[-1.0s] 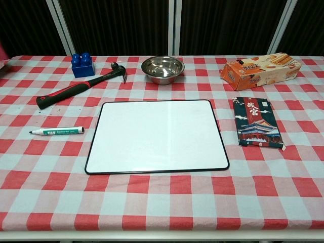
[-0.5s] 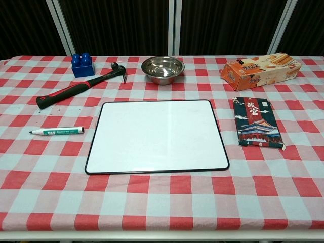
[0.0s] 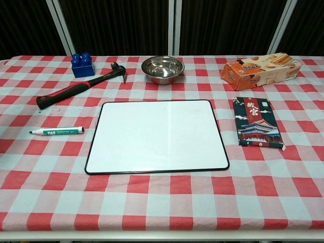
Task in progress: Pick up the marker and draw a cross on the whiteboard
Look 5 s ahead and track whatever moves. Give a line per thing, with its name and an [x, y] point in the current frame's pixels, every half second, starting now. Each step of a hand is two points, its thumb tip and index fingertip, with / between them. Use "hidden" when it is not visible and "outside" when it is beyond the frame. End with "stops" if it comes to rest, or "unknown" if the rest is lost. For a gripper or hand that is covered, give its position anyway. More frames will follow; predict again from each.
white and green marker: [58, 131] [58, 131] [58, 132] [58, 132] [58, 131] [57, 131] [58, 130] [84, 115] [112, 109] [126, 116] [152, 117]
five-fingered robot hand: outside [51, 117]/[50, 106] [69, 138]/[63, 129] [66, 137]/[58, 129] [69, 135]/[66, 125] [67, 136]/[61, 127] [67, 134]/[58, 125] [93, 117]/[83, 111] [119, 109]/[110, 105] [131, 116]/[123, 112] [159, 117]/[149, 113]

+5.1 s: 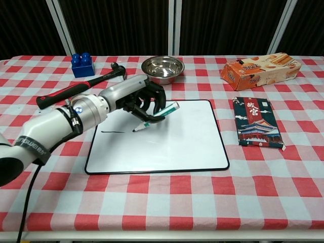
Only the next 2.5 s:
white and green marker: [157, 117] [146, 106] [139, 111] [141, 128] [128, 96] [72, 107]
five-fingered robot hand: [164, 117]/[154, 113] [153, 106]/[143, 103] [146, 111]/[137, 107] [150, 129]/[140, 125] [136, 97]/[125, 93] [83, 111]/[75, 104]

